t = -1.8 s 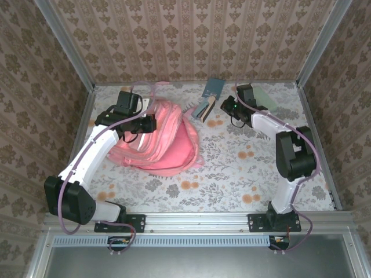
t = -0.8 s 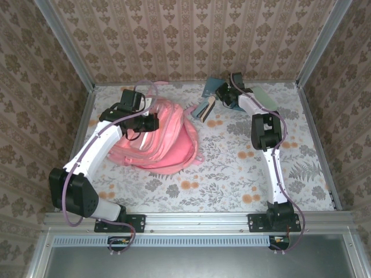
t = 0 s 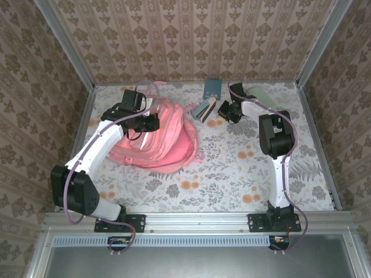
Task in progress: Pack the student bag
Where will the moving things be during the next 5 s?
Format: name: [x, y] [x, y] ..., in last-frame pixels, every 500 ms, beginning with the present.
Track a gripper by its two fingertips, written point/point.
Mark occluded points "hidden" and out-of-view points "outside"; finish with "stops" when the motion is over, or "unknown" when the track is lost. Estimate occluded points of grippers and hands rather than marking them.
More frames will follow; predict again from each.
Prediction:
blue and beige pencil case: [204, 109] [197, 109] [194, 109] stops
robot's right gripper: [221, 116]/[221, 116] [209, 109]/[209, 110] [210, 107]/[211, 107] [212, 91]/[212, 91] [217, 107]/[217, 107] [217, 114]/[217, 114] [213, 92]/[213, 93] [215, 104]/[216, 104] [216, 110]/[219, 113] [212, 92]/[227, 97] [208, 103]/[225, 103]

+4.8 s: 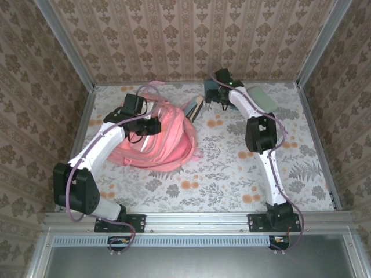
robot's left gripper: [159, 128]/[159, 128] [159, 129]/[160, 129] [160, 129]/[160, 129] [159, 130]/[162, 130] [160, 115]/[172, 116] [196, 99]/[203, 99] [209, 95]/[214, 93] [207, 97]/[211, 93] [200, 91]/[205, 88] [202, 96]/[205, 94] [201, 99]/[206, 96]
robot's right gripper: [210, 100]/[228, 102] [206, 102]/[224, 102] [207, 100]/[222, 100] [207, 104]/[217, 104] [212, 96]/[223, 99] [240, 107]/[241, 107] [251, 123]/[251, 123] [252, 128]/[253, 128] [252, 132]/[252, 132] [250, 134]/[250, 134] [248, 137]/[248, 137]

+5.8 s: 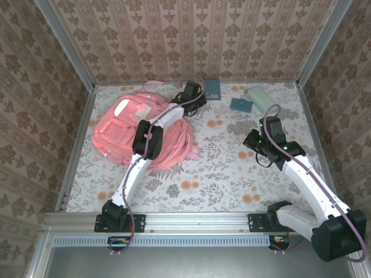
pink backpack: [143, 131] [136, 135] stops
robot's left gripper: [203, 101]/[203, 101] [201, 116]/[201, 116] [199, 103]/[204, 100] [200, 99]/[206, 96] [213, 102]/[217, 100] [216, 109]/[223, 106] [195, 91]/[206, 86] [195, 104]/[204, 98] [201, 100]/[208, 93] [202, 100]/[209, 92] [203, 99]/[208, 93]
robot's right gripper: [248, 139]/[249, 139] [246, 141]/[247, 142] [247, 142]/[248, 143] [247, 142]/[248, 143] [247, 145]/[248, 146] [246, 145]/[248, 146] [228, 121]/[234, 124] [219, 93]/[226, 98] [223, 87]/[230, 93] [220, 88]/[226, 92] [215, 94]/[218, 96]

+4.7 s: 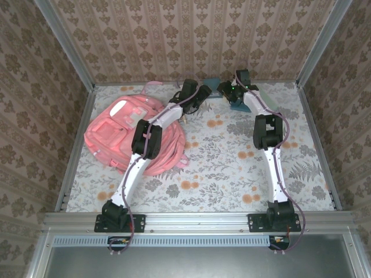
dark blue notebook: [212, 88] [209, 88] [208, 88] [208, 88] [208, 88] [208, 88] [207, 89] [211, 104] [216, 123] [216, 126] [216, 127]
robot's left gripper: [202, 99]/[209, 92] [204, 99]/[207, 95] [200, 100]/[205, 95] [191, 92]/[198, 86] [195, 93]/[200, 88] [198, 94]/[202, 90] [197, 96]/[202, 91] [200, 106]/[204, 101] [203, 129]/[209, 125] [206, 150]/[216, 147] [203, 127]/[215, 127]
robot's right gripper: [217, 90]/[222, 94] [214, 97]/[214, 97] [214, 103]/[215, 104] [213, 99]/[218, 103] [213, 94]/[217, 99] [213, 95]/[215, 97] [214, 98]/[214, 98] [216, 110]/[216, 111] [218, 136]/[218, 136] [231, 153]/[233, 154] [232, 145]/[250, 152]

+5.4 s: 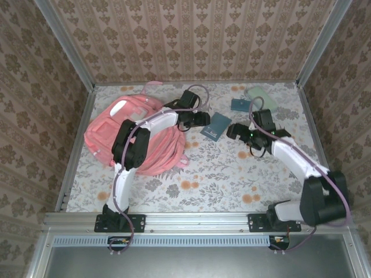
dark blue notebook: [216, 127] [217, 127] [214, 131] [210, 135] [210, 135] [210, 135] [214, 129] [219, 124] [222, 123] [225, 128] [225, 131]
robot's left gripper: [198, 124]/[208, 123] [201, 144]/[212, 142] [199, 143]/[209, 139] [193, 141]/[203, 137] [193, 134]/[200, 132] [195, 136]/[200, 135] [196, 136]/[201, 134] [193, 134]/[201, 132] [168, 128]/[179, 130] [156, 142]/[166, 146] [151, 141]/[160, 145]
robot's right gripper: [230, 133]/[247, 141] [217, 111]/[232, 118] [214, 117]/[227, 122] [214, 137]/[227, 143] [216, 129]/[230, 134] [213, 128]/[224, 134] [207, 133]/[212, 137] [217, 128]/[218, 129] [223, 126]/[224, 127] [225, 133]/[226, 134] [225, 134]/[226, 136]

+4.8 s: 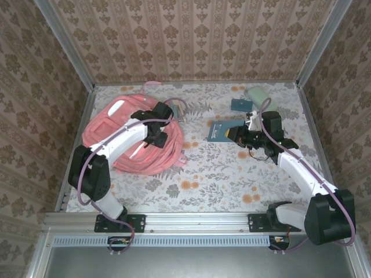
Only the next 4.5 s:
pink backpack: [134, 134] [135, 134] [146, 136] [147, 135] [146, 135] [145, 135] [145, 136] stops
dark blue notebook: [226, 131] [220, 132] [198, 131] hidden hidden hidden hidden hidden hidden hidden
robot's left gripper: [150, 139]/[160, 143] [154, 142]/[154, 142] [156, 123]/[156, 123] [148, 118]/[149, 118] [148, 117]/[148, 117] [149, 118]/[149, 118] [147, 119]/[148, 119] [142, 121]/[143, 121] stops
robot's right gripper: [225, 134]/[227, 136] [222, 135]/[223, 136] [197, 136]/[198, 137] [169, 127]/[170, 128] [148, 122]/[156, 130] [157, 130]/[161, 134] [147, 127]/[155, 133] [162, 134]/[173, 137] [192, 116]/[199, 117] [187, 108]/[194, 109]

